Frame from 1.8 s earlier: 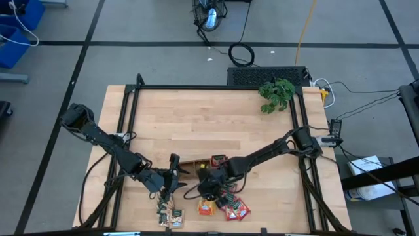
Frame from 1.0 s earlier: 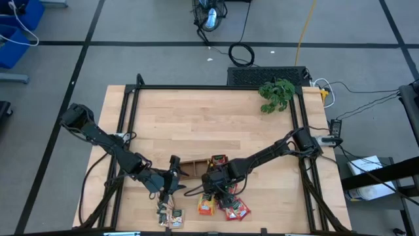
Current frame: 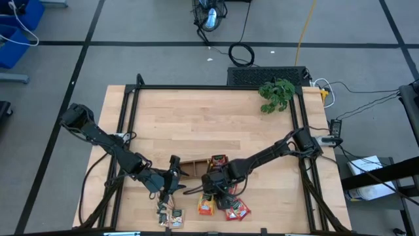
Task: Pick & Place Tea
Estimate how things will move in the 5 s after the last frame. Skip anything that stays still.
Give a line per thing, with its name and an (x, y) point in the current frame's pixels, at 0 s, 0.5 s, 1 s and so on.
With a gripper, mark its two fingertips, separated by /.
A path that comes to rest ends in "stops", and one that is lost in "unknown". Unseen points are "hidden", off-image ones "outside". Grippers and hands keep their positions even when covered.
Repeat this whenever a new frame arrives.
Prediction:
robot's left gripper: (190, 176)/(187, 186) (190, 176)/(187, 186) (190, 176)/(187, 186) (190, 175)/(187, 186) (190, 175)/(187, 186) (190, 175)/(187, 186) (190, 175)/(187, 186) (190, 175)/(187, 186) (190, 175)/(187, 186) (190, 175)/(187, 186) (194, 184)/(191, 196)
robot's right gripper: (213, 201)/(212, 195) (212, 197)/(211, 192) (211, 201)/(210, 196) (212, 195)/(212, 195) (210, 193)/(210, 193) (212, 202)/(212, 193) (212, 202)/(212, 194) (212, 199)/(212, 195) (211, 197)/(211, 197) (211, 191)/(211, 191) (212, 210)/(212, 210)

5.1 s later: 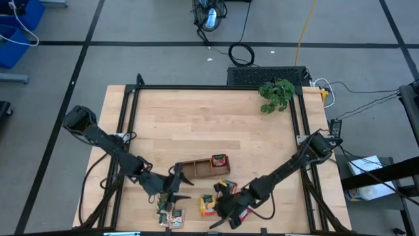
yellow tea bag: (208, 205) (208, 205) (207, 205) (204, 206) (203, 207) (203, 207) (203, 206) (202, 204) (201, 200) (202, 196) (206, 190)
yellow tea bag: (207, 206) (207, 206) (205, 208) (201, 210) (200, 210) (200, 210) (201, 210) (200, 211) (196, 211) stops
robot's left gripper: (195, 188)/(192, 200) (200, 198)/(198, 210) (201, 196)/(201, 207) (200, 196)/(200, 206) (193, 192)/(196, 202) (195, 193)/(197, 201) (197, 193)/(199, 202) (198, 195)/(198, 195) (196, 195)/(196, 195) (199, 193)/(199, 193) (201, 188)/(201, 188)
robot's right gripper: (213, 209)/(213, 209) (210, 208)/(210, 208) (210, 209)/(210, 209) (208, 201)/(208, 201) (208, 197)/(208, 197) (206, 195)/(206, 195) (204, 192)/(204, 192) (204, 193)/(204, 193) (204, 194)/(203, 191) (208, 192)/(205, 181) (208, 192)/(205, 183)

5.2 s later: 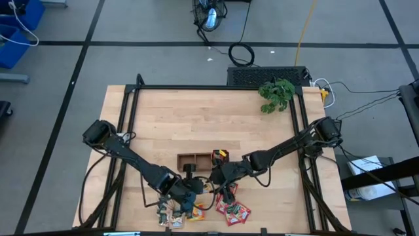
yellow tea bag: (207, 188) (208, 187) (209, 181) (210, 171) (207, 165) (204, 159) stops
robot's left gripper: (202, 186)/(202, 187) (203, 186)/(203, 186) (200, 187)/(200, 192) (183, 175)/(184, 186) (180, 179)/(182, 190) (181, 178)/(183, 190) (182, 177)/(184, 188) (183, 176)/(185, 187) (180, 178)/(182, 190) (168, 183)/(171, 194) (166, 184)/(169, 196)
robot's right gripper: (208, 192)/(205, 183) (207, 187)/(207, 186) (207, 186)/(207, 186) (201, 163)/(201, 163) (203, 158)/(203, 158) (207, 158)/(207, 158) (208, 157)/(208, 157) (207, 158)/(207, 156) (205, 155)/(206, 145) (222, 192)/(218, 182) (230, 198)/(226, 187)

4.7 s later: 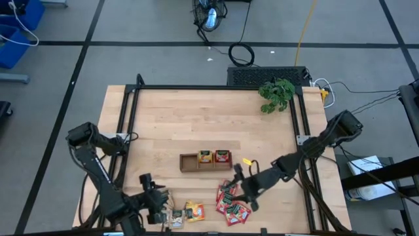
robot's left gripper: (166, 186)/(168, 198) (167, 191)/(170, 203) (166, 221)/(166, 229) (164, 228)/(164, 235) (164, 227)/(164, 234) (165, 224)/(164, 231) (169, 231)/outside (174, 232)/outside (176, 222)/(176, 229) stops
robot's right gripper: (228, 200)/(224, 189) (223, 197)/(220, 187) (198, 210)/(194, 200) (187, 207)/(183, 197) (179, 208)/(177, 199) (179, 213)/(176, 204) (179, 213)/(176, 204) (181, 214)/(178, 205) (182, 215)/(179, 206) (182, 215)/(181, 213) (181, 214)/(181, 214)

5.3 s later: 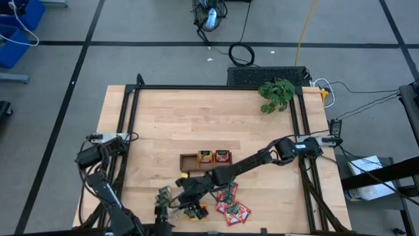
robot's left gripper: (176, 227)/(175, 235) (168, 223)/(168, 231) (166, 225)/(166, 233) (167, 224)/(167, 231) (170, 223)/(169, 230) (169, 223)/(169, 230) (170, 222)/(170, 229) (170, 222)/(170, 229) (171, 220)/(171, 227) (173, 217)/(173, 224) (173, 216)/(173, 223)
robot's right gripper: (180, 210)/(180, 210) (182, 202)/(182, 202) (187, 182)/(187, 182) (196, 157)/(196, 157) (191, 158)/(191, 158) (194, 153)/(194, 153) (196, 154)/(196, 154) (195, 155)/(195, 155) (196, 156)/(196, 156) stops

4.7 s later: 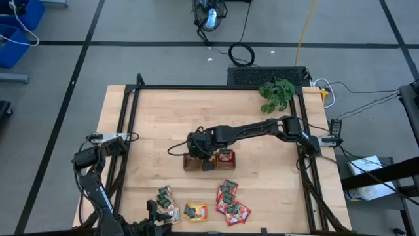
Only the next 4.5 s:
robot's left gripper: (173, 217)/(173, 223) (176, 211)/(176, 217) (180, 187)/(183, 193) (181, 178)/(186, 190) (170, 144)/(174, 161) (179, 152)/(176, 166) (182, 150)/(181, 165) (187, 149)/(187, 160) (188, 150)/(188, 155) (189, 155)/(189, 155)
robot's right gripper: (198, 155)/(198, 155) (197, 156)/(197, 156) (198, 161)/(198, 161) (200, 170)/(200, 170) (208, 171)/(208, 171) (212, 159)/(212, 159) (200, 150)/(200, 150) (192, 154)/(192, 154) stops

